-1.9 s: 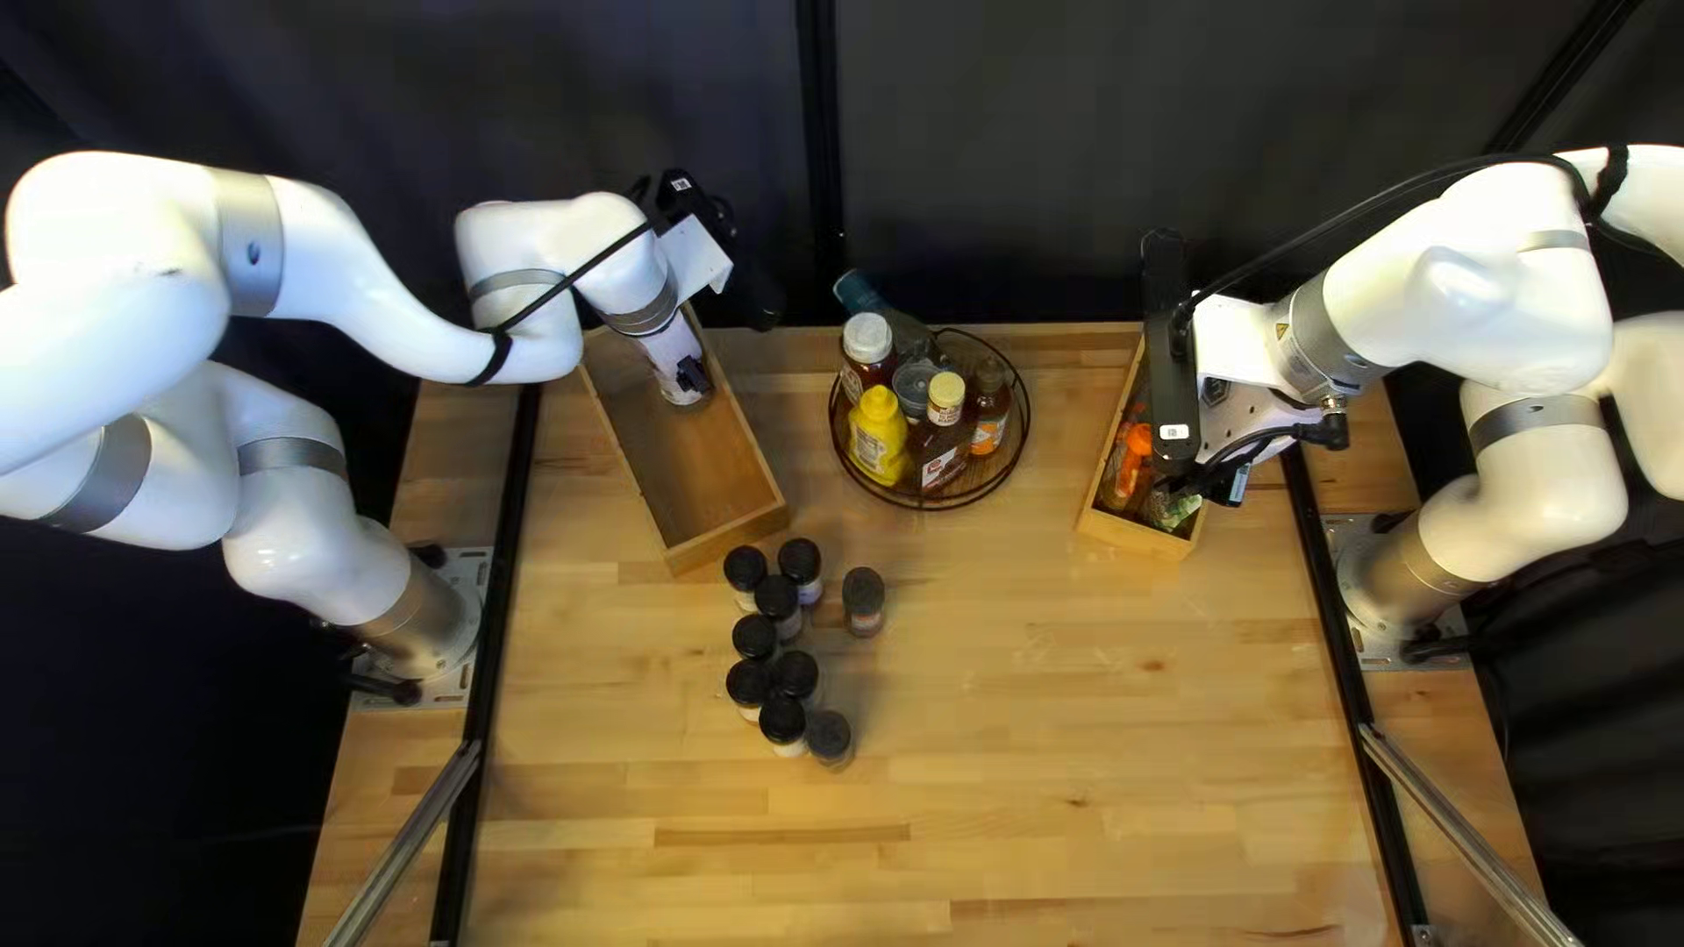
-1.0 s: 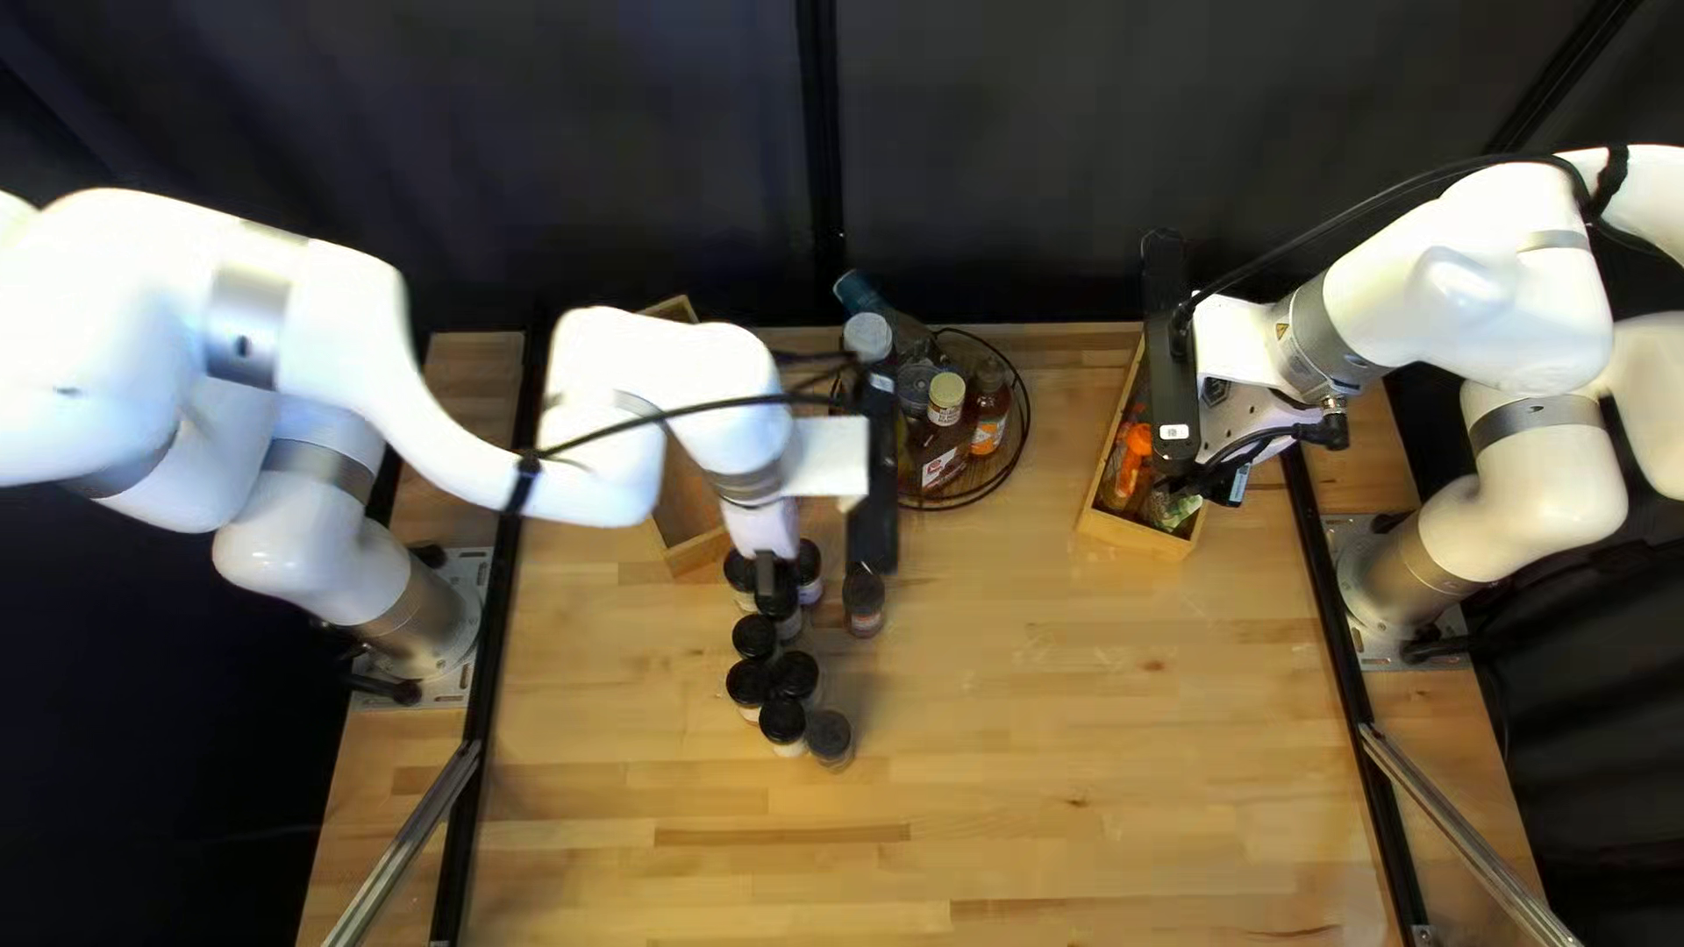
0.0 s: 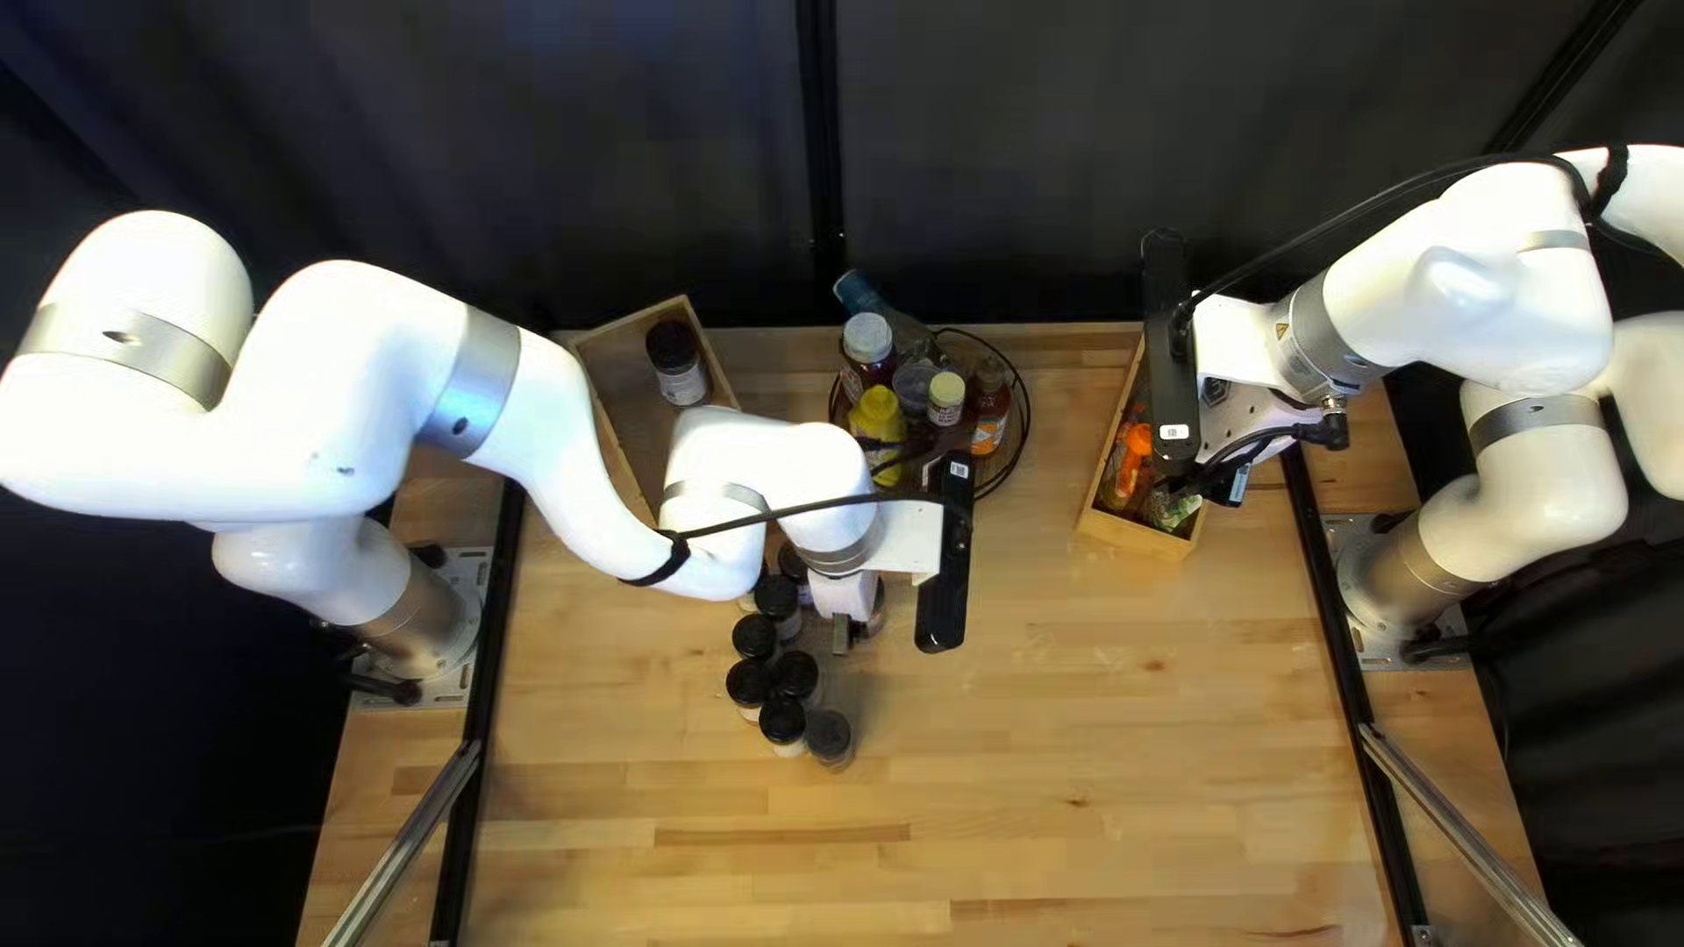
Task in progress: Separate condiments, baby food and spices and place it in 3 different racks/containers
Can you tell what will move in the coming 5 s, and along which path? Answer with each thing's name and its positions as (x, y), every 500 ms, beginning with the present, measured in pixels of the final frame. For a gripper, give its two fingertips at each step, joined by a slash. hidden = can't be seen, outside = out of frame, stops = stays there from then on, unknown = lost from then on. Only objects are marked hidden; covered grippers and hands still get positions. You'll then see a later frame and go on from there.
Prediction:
brown spice jar with gray lid: (863, 600) (864, 608) (837, 600) (765, 529) (697, 435) (692, 410) (697, 408) (697, 408) (697, 408) hidden hidden
robot's left gripper: (862, 543)/(853, 627) (861, 592)/(861, 592) (857, 599)/(857, 599) (748, 495)/(748, 495) (686, 413)/(686, 413) (685, 394)/(686, 398) (690, 387)/(696, 402) (679, 360)/(705, 424) (705, 402)/(724, 482) (773, 477)/(797, 560) (785, 499)/(825, 573)

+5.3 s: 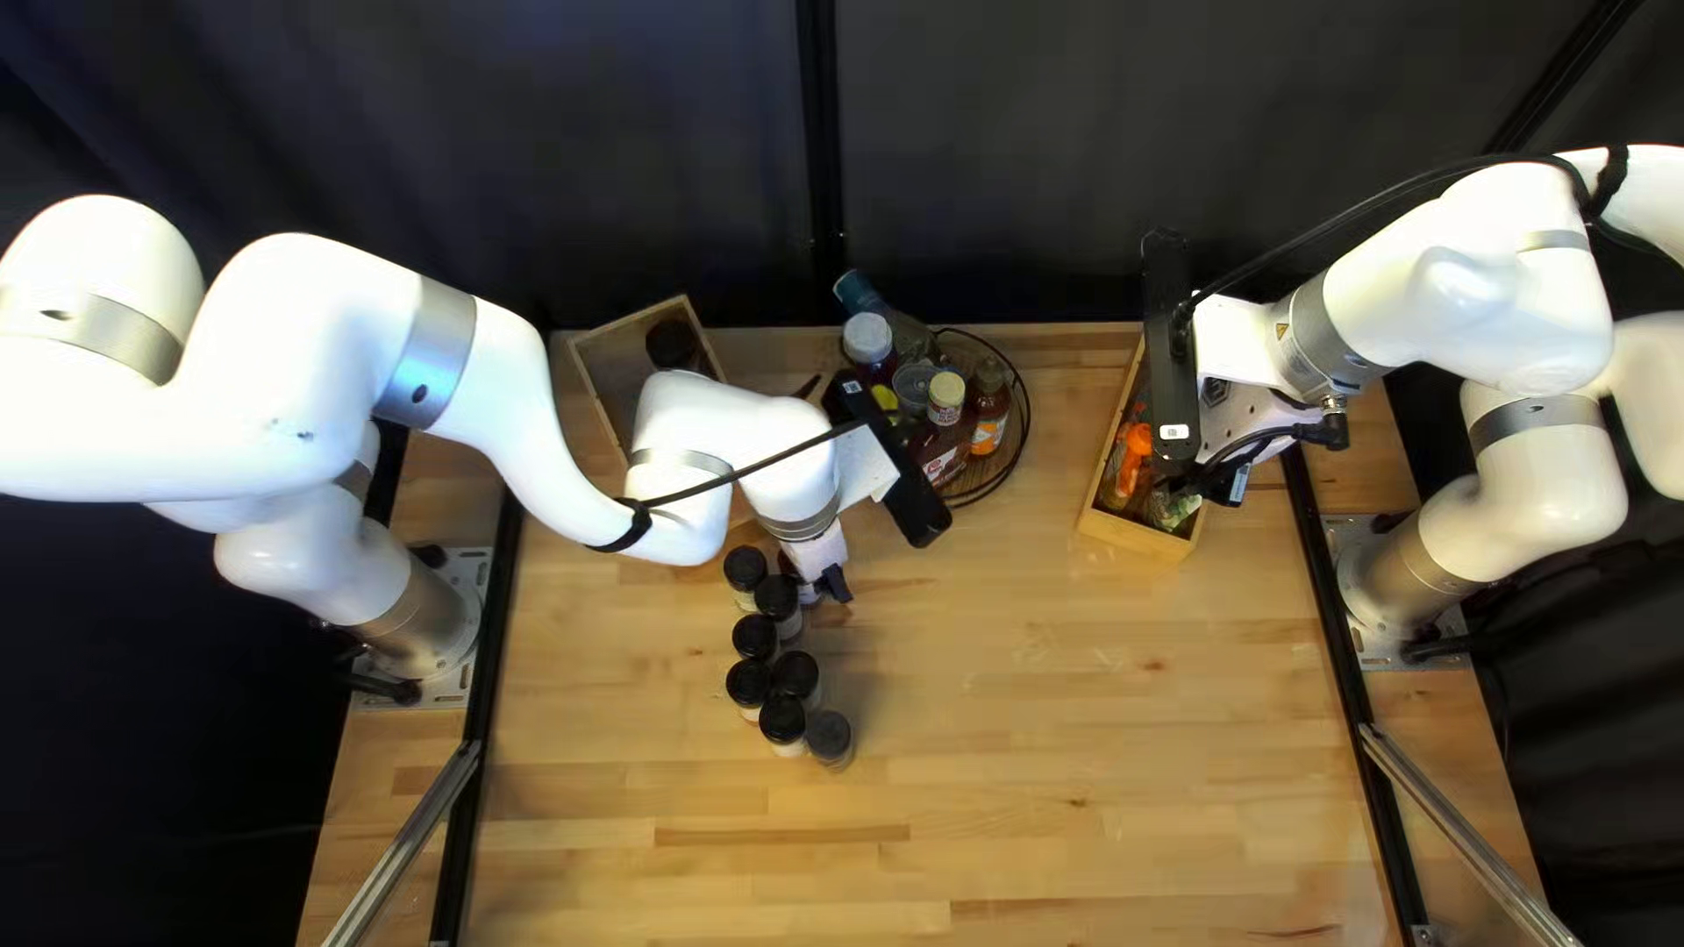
black-lidded spice jar with purple label: (800, 571) (791, 533) (781, 495) (762, 464) (729, 443) (717, 434) (715, 431) (712, 434) (710, 437) hidden (710, 437)
robot's left gripper: (782, 507)/(826, 577) (804, 560)/(804, 560) (813, 514)/(814, 516) (741, 429)/(742, 431) (715, 422)/(715, 422) (710, 425)/(710, 425) (704, 413)/(704, 413) (686, 386)/(727, 448) (689, 387)/(735, 456) (734, 471)/(758, 553) (789, 558)/(789, 648)

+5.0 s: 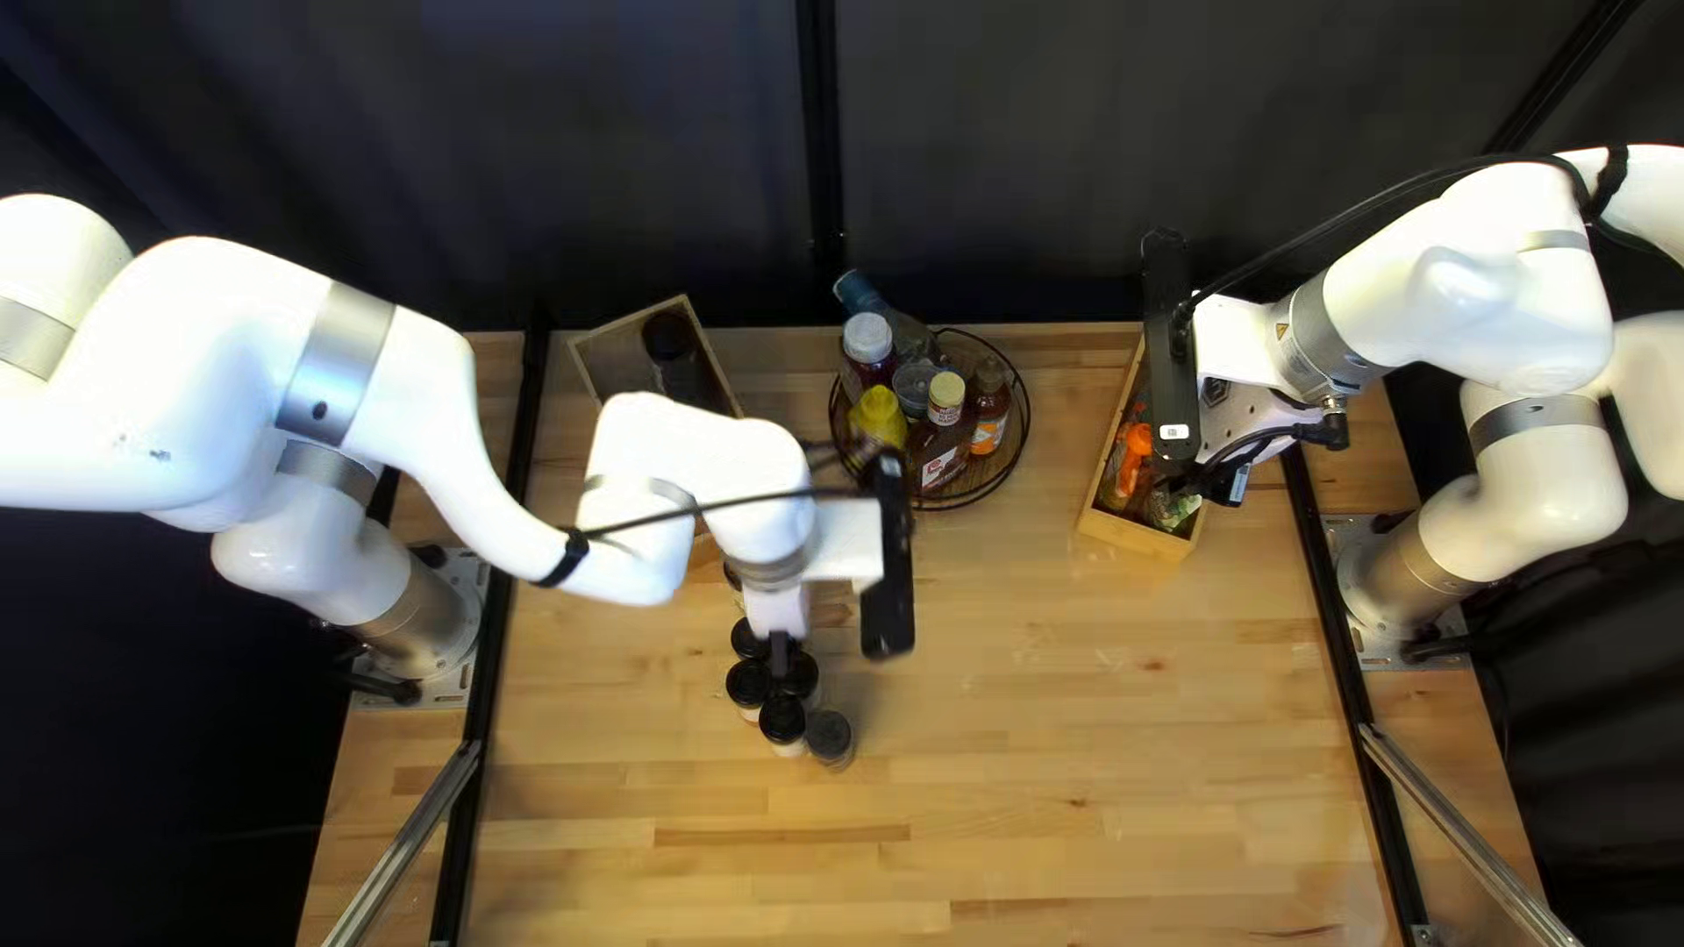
dark spice jar with gray lid: (829, 739) (829, 739) hidden hidden hidden hidden hidden (729, 487) (729, 488) (730, 480) (732, 473)
robot's left gripper: (786, 552)/(788, 640) (841, 654)/(815, 749) (848, 693)/(814, 786) (830, 734)/(830, 734) (849, 743)/(849, 743) (781, 578)/(781, 578) (728, 483)/(728, 483) (723, 469)/(723, 469) (719, 469)/(719, 469) (717, 455)/(717, 455) (719, 452)/(719, 452)

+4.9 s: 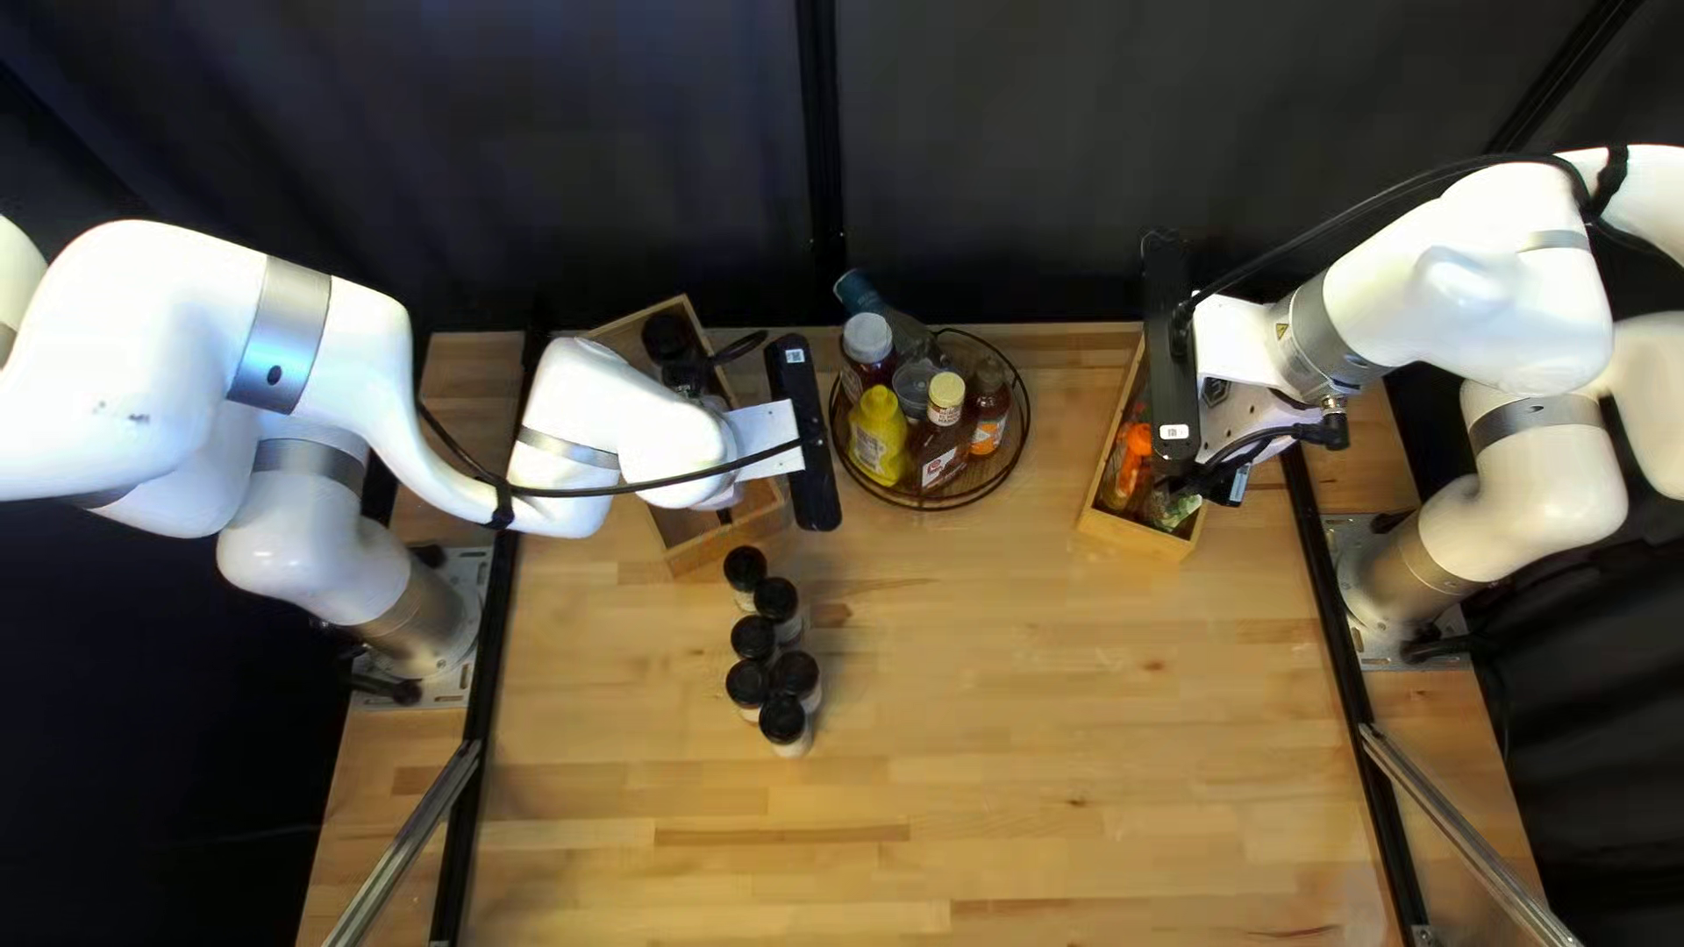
black-lidded spice jar: (747, 576) (747, 576) (747, 576) (747, 576) (747, 576) (747, 576) (746, 576) (733, 562) (710, 523) (702, 495) (707, 495)
robot's left gripper: (718, 451)/(718, 451) (721, 435)/(729, 475) (717, 416)/(733, 497) (724, 469)/(718, 560) (752, 504)/(698, 579) (764, 518)/(706, 584) (772, 531)/(716, 597) (737, 566)/(737, 566) (723, 513)/(723, 513) (718, 476)/(718, 476) (712, 471)/(712, 471)

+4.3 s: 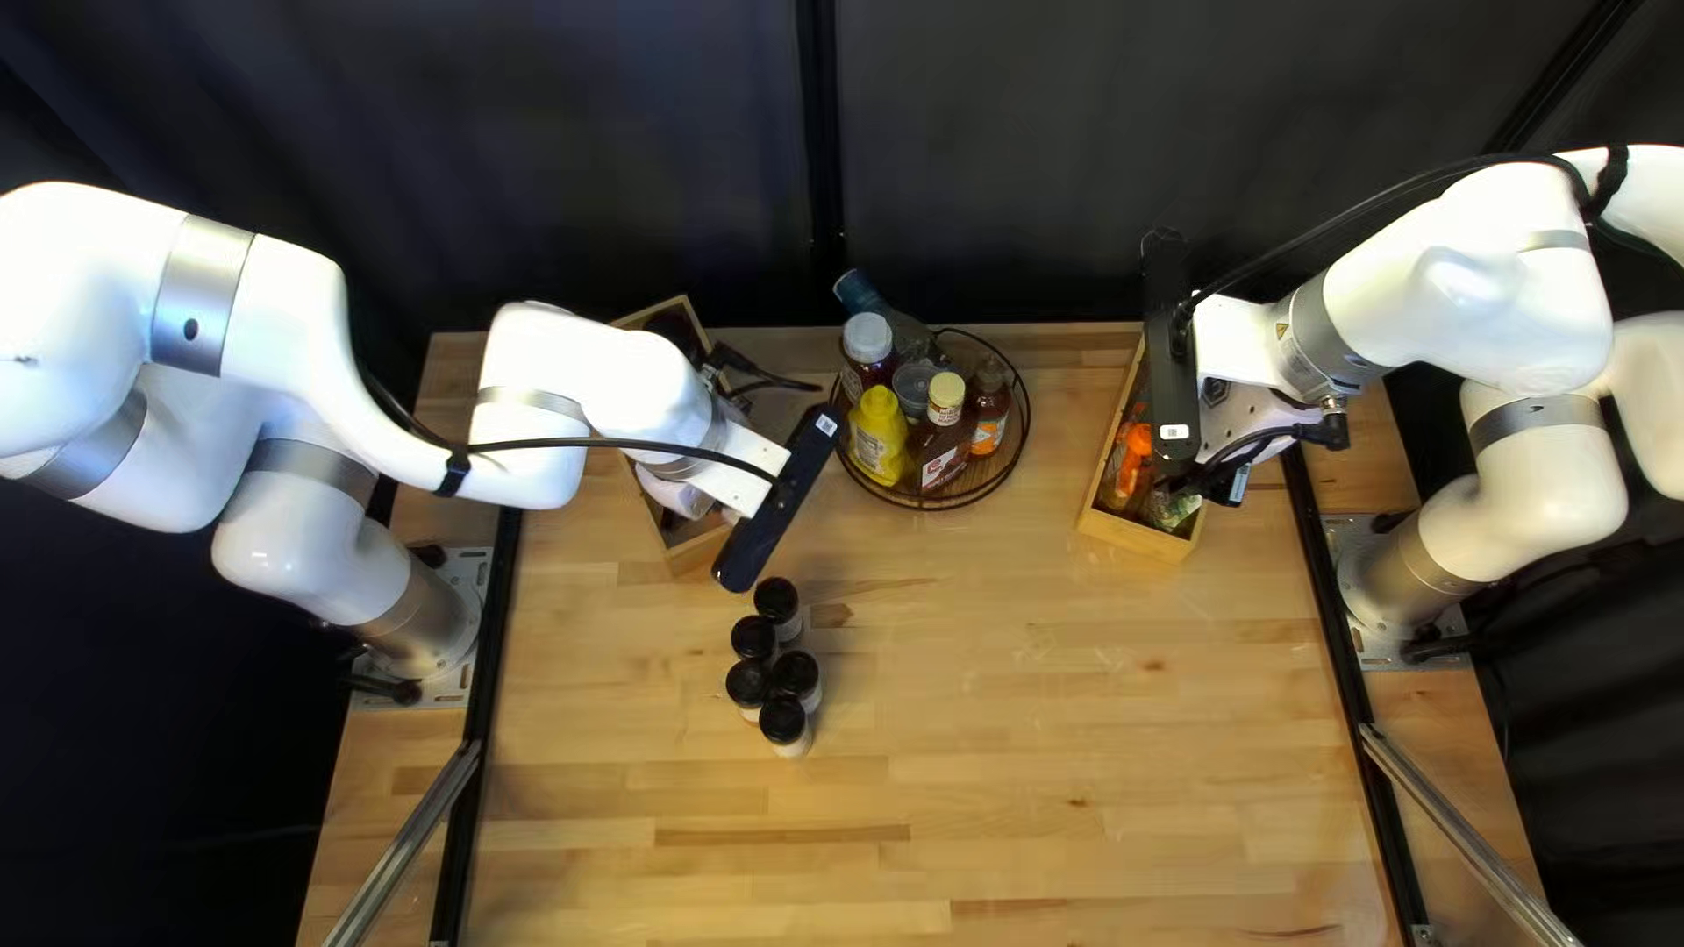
black-lidded spice jar: (700, 495) (705, 495) (710, 495) (721, 490) (736, 484) (742, 481) hidden hidden hidden hidden hidden
black-lidded spice jar: (779, 608) (779, 608) (779, 608) (779, 608) (779, 608) (779, 608) (779, 608) (779, 608) (779, 607) (777, 595) (732, 538)
robot's left gripper: (720, 482)/(720, 482) (713, 470)/(713, 470) (713, 473)/(713, 473) (737, 446)/(717, 497) (746, 435)/(713, 513) (752, 527)/(695, 600) (788, 549)/(706, 592) (810, 565)/(724, 587) (791, 586)/(769, 591) (772, 578)/(772, 578) (722, 514)/(722, 514)

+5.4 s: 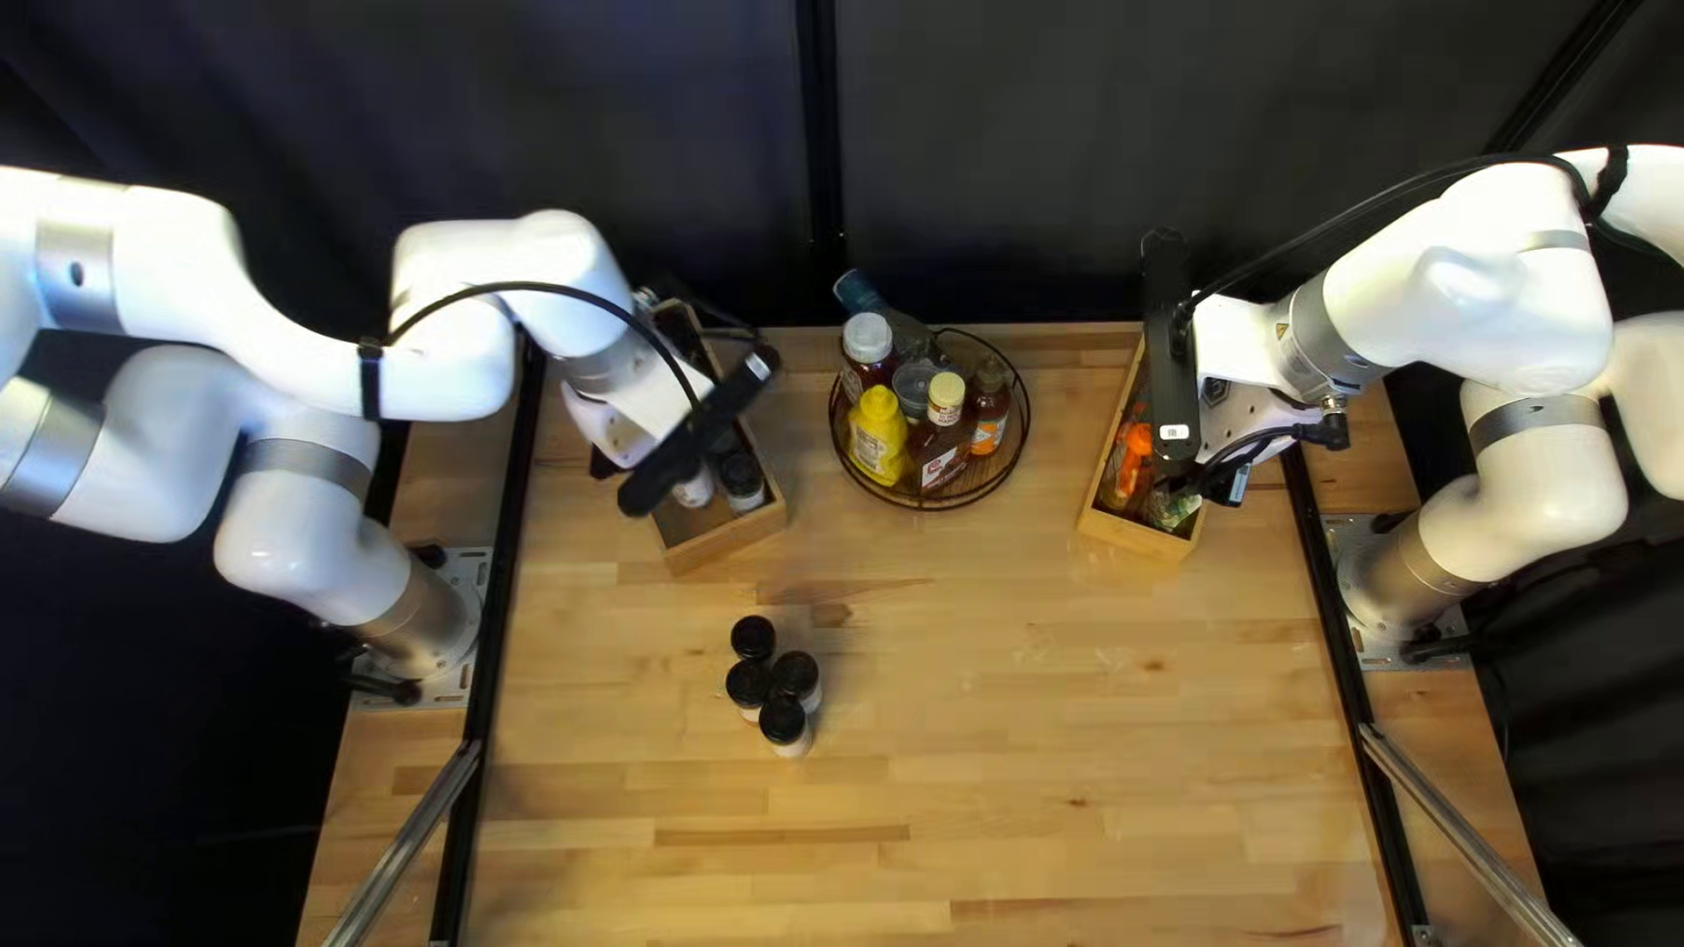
black-lidded spice jar: (684, 473) (655, 431) (642, 411) (651, 420) (653, 421) (653, 421) (653, 421) (653, 421) (653, 421) (653, 421) hidden
robot's left gripper: (668, 454)/(668, 454) (631, 414)/(631, 414) (623, 399)/(623, 399) (623, 369)/(638, 437) (634, 385)/(643, 461) (697, 509)/(654, 588) (755, 572)/(688, 632) (780, 605)/(709, 660) (755, 637)/(750, 640) (728, 602)/(725, 604) (661, 493)/(661, 493)

